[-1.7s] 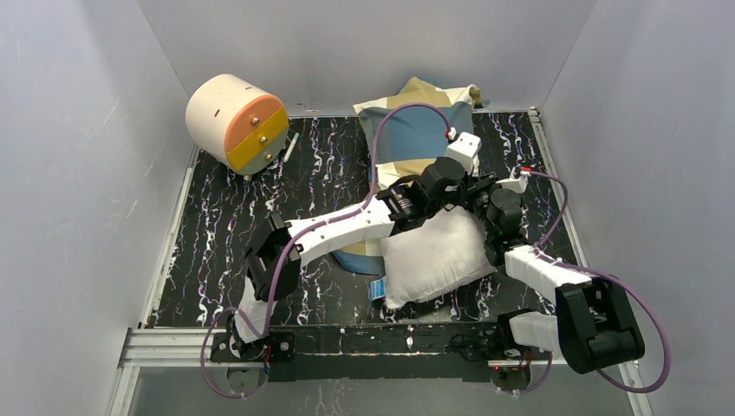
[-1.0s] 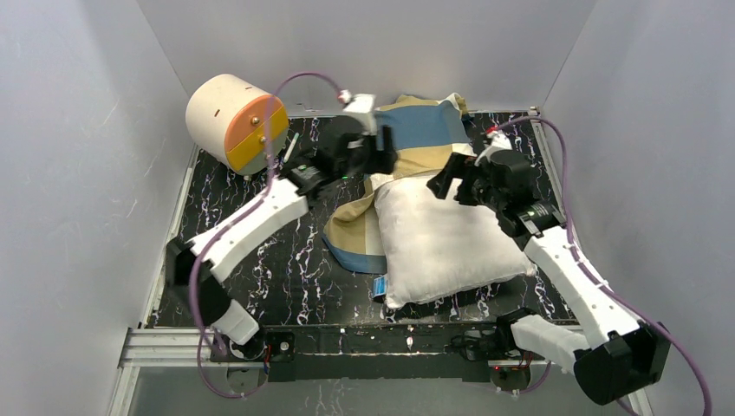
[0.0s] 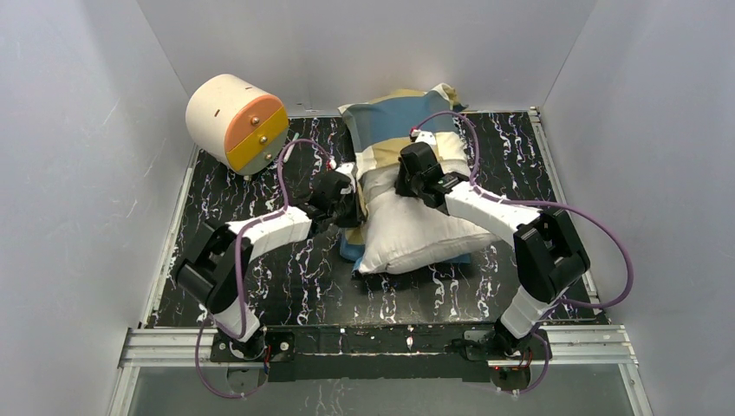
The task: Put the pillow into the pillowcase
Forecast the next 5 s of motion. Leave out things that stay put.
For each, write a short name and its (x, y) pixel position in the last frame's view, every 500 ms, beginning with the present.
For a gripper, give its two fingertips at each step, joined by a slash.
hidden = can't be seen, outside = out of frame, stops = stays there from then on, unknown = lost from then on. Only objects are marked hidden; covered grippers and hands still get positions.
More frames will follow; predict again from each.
white pillow: (419, 193) (417, 180) (412, 172) (395, 179) (393, 209) (409, 206) (416, 202) (420, 209) stops
blue, tan and cream checked pillowcase: (405, 172) (399, 163) (393, 161) (379, 172) (372, 196) (385, 186) (388, 178) (388, 166) stops
robot's left gripper: (362, 219)/(364, 220) (380, 210)/(382, 210) (394, 224)/(396, 225) (430, 188)/(432, 189) (460, 171)/(469, 180) (403, 169)/(435, 192) (435, 215)/(438, 218) (413, 165)/(416, 166) (414, 171)/(416, 171) (412, 155)/(414, 155) (409, 138)/(411, 138)
robot's right gripper: (400, 183)/(400, 183) (403, 154)/(403, 154) (421, 139)/(421, 139) (416, 148)/(416, 148) (428, 192)/(428, 197) (464, 162)/(471, 183) (481, 170)/(492, 191) (513, 161)/(529, 183) (493, 183)/(511, 201) (452, 208)/(471, 216) (413, 213)/(439, 204)

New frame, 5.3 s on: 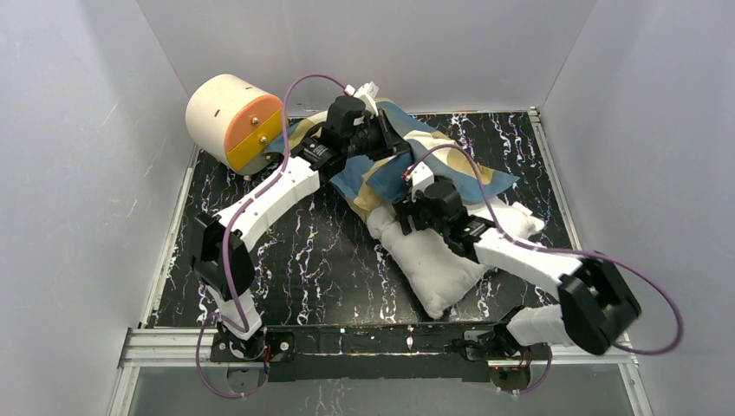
white pillow: (418, 207) (402, 188) (391, 169) (390, 151) (397, 134) (400, 127) (395, 141) (403, 163) (410, 185) (410, 197) (403, 200)
blue, tan and cream checked pillowcase: (390, 161) (379, 146) (374, 125) (382, 107) (396, 98) (397, 98) (386, 106) (390, 128) (394, 150) (391, 163) (381, 166)
robot's left gripper: (407, 147)/(409, 147) (401, 130)/(402, 129) (408, 155)/(409, 154) (412, 177)/(414, 177) (413, 191)/(414, 191) (408, 209)/(409, 209) (385, 197)/(403, 213) (338, 208)/(362, 223) (349, 201)/(375, 213) (364, 188)/(367, 190) (384, 212)/(386, 213)
robot's right gripper: (399, 214)/(421, 201) (395, 172)/(395, 172) (391, 146)/(391, 146) (392, 131)/(392, 131) (407, 113)/(407, 113) (407, 90)/(407, 90) (419, 149)/(419, 149) (418, 160)/(418, 160) (423, 156)/(423, 156) (430, 152)/(430, 152) (420, 156)/(420, 156)

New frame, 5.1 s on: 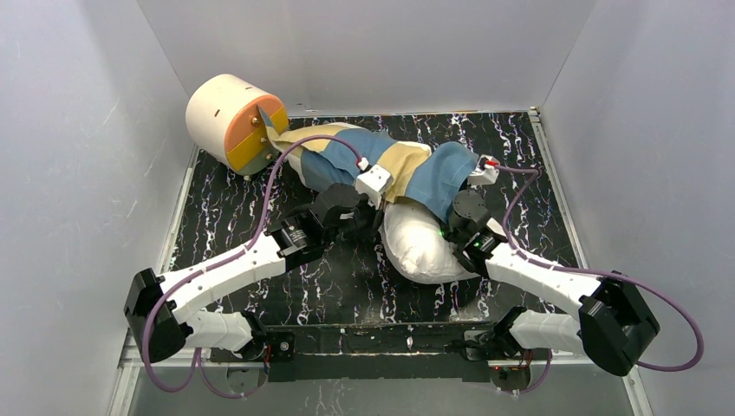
white pillow: (402, 201) (403, 202) (401, 211) (397, 231) (397, 247) stops
blue, tan and cream checked pillowcase: (379, 167) (381, 169) (373, 179) (365, 206) (353, 229) (345, 235) (342, 235) (343, 234) (344, 233) (346, 233) (344, 228)
robot's left gripper: (386, 214)/(388, 216) (384, 218)/(386, 220) (398, 234)/(400, 236) (379, 220)/(394, 240) (355, 172)/(383, 181) (390, 187)/(393, 188) (416, 170)/(419, 171) (356, 197)/(367, 199) (359, 199)/(372, 202) (386, 160)/(413, 172) (412, 199)/(418, 204)
robot's right gripper: (424, 156)/(424, 156) (432, 158)/(432, 158) (430, 163)/(430, 163) (405, 213)/(405, 213) (394, 240)/(394, 240) (382, 252)/(382, 252) (380, 253)/(380, 251) (388, 232)/(402, 208) (423, 209)/(454, 207) (475, 188)/(502, 206) (472, 234)/(493, 254)

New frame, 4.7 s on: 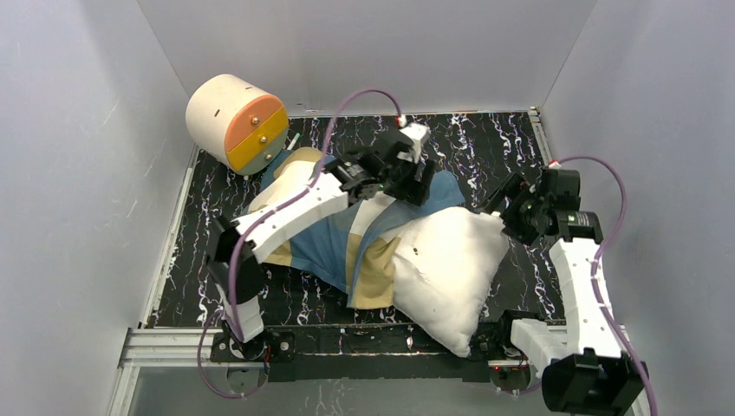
white pillow: (396, 251) (390, 246) (389, 235) (392, 232) stops
blue, tan and cream checked pillowcase: (347, 232) (342, 225) (359, 204) (366, 203) (368, 210) (369, 211) (369, 215) (367, 221) (366, 218) (370, 218) (375, 215)
robot's left gripper: (398, 181)/(425, 197) (427, 188)/(429, 189) (474, 213)/(476, 214) (482, 224)/(488, 228) (383, 206)/(411, 222) (389, 246)/(401, 253) (449, 289)/(451, 290) (453, 294)/(461, 302) (431, 184)/(460, 199) (487, 222)/(489, 223) (519, 225)/(526, 229)
robot's right gripper: (478, 208)/(502, 228) (468, 237)/(485, 255) (464, 231)/(466, 235) (477, 227)/(479, 232) (482, 225)/(497, 252) (469, 256)/(486, 281) (465, 258)/(467, 270) (468, 255)/(471, 268) stops

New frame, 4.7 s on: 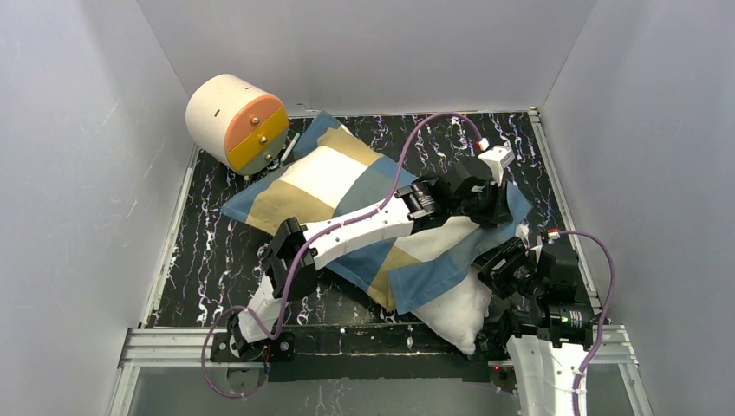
white pillow: (393, 238) (397, 235) (402, 233) (403, 232) (403, 232) (403, 232) (402, 231) (408, 225) (389, 224) (409, 219) (428, 216)
blue, tan and cream checked pillowcase: (372, 216) (378, 215) (383, 214) (386, 217) (388, 219) (388, 219) (388, 217) (388, 203) (383, 192) (399, 186) (409, 188)
robot's left gripper: (510, 219)/(512, 220) (486, 211)/(504, 223) (364, 198)/(383, 203) (421, 276)/(433, 284) (391, 227)/(411, 236) (296, 217)/(330, 213) (293, 235)/(322, 225) (301, 224)/(325, 214) (292, 177)/(318, 177) (344, 193)/(369, 206) (367, 184)/(393, 202)
robot's right gripper: (467, 256)/(476, 271) (471, 246)/(484, 266) (503, 191)/(528, 208) (483, 195)/(505, 207) (478, 189)/(497, 201) (401, 221)/(428, 218) (372, 274)/(392, 248) (393, 239)/(393, 239) (375, 188)/(375, 188) (449, 181)/(465, 189) (455, 171)/(481, 181)

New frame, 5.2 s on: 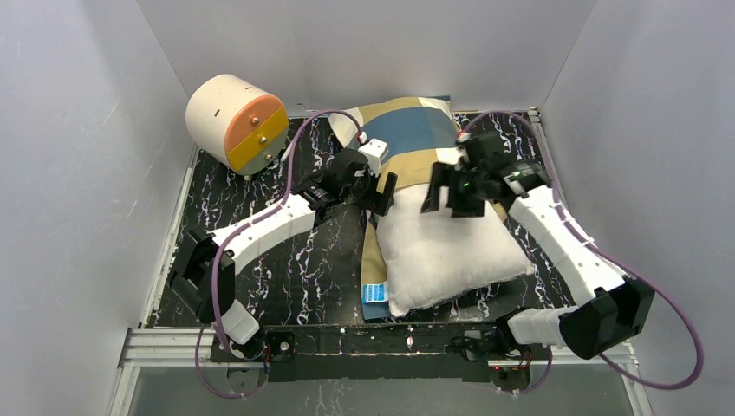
white pillow: (430, 216) (430, 216) (427, 208) (419, 183) (414, 187) (415, 191) (416, 191) (418, 170) (421, 140) stops
blue, tan and cream checked pillowcase: (409, 191) (409, 191) (409, 191) (413, 194) (406, 194) (402, 194) (402, 194) (402, 188) (402, 179) stops
robot's left gripper: (361, 185)/(388, 202) (342, 215)/(366, 216) (371, 244)/(375, 244) (362, 237)/(364, 237) (356, 259)/(359, 260) (368, 204)/(387, 228) (426, 221)/(432, 259) (431, 191)/(433, 194) (405, 120)/(408, 121) stops
robot's right gripper: (424, 209)/(452, 213) (398, 224)/(431, 220) (413, 211)/(413, 211) (413, 167)/(413, 167) (406, 170)/(407, 170) (425, 167)/(456, 177) (471, 178)/(503, 194) (481, 174)/(505, 194) (461, 207)/(468, 218) (432, 201)/(435, 209) (422, 184)/(423, 190)

